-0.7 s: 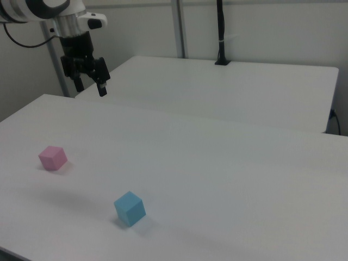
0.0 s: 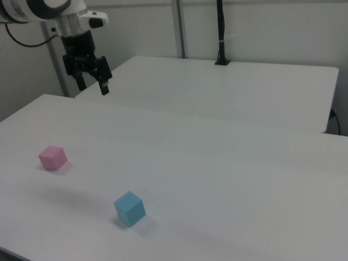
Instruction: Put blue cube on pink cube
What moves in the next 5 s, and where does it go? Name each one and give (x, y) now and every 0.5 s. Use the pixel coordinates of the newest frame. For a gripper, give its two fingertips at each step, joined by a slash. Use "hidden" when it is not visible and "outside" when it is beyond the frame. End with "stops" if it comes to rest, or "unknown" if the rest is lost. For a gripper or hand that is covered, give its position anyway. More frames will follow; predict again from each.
blue cube: (130, 208) (130, 208) (130, 208) (131, 208) (131, 208) (132, 209) (133, 211) (134, 212) (133, 212) (133, 211) (125, 177)
robot gripper: (83, 89)/(105, 94) (76, 97)/(98, 104) (75, 112)/(97, 120) (93, 146)/(114, 156) (111, 180)/(131, 192) (121, 199)/(141, 213) (121, 200)/(142, 213) (122, 201)/(142, 213) (122, 202)/(142, 215) (123, 204)/(141, 217) (115, 168)/(133, 182)

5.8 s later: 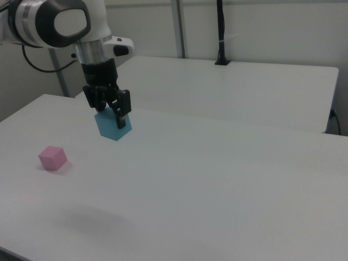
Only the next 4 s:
blue cube: (113, 123) (80, 113) (57, 113) (50, 129) (46, 142) (47, 143) stops
robot gripper: (102, 114)/(122, 127) (69, 107)/(88, 116) (46, 108)/(65, 115) (40, 124)/(58, 131) (35, 135)/(52, 142) (35, 133)/(54, 138) (35, 131)/(55, 134) (53, 120)/(75, 123) (80, 105)/(105, 108)

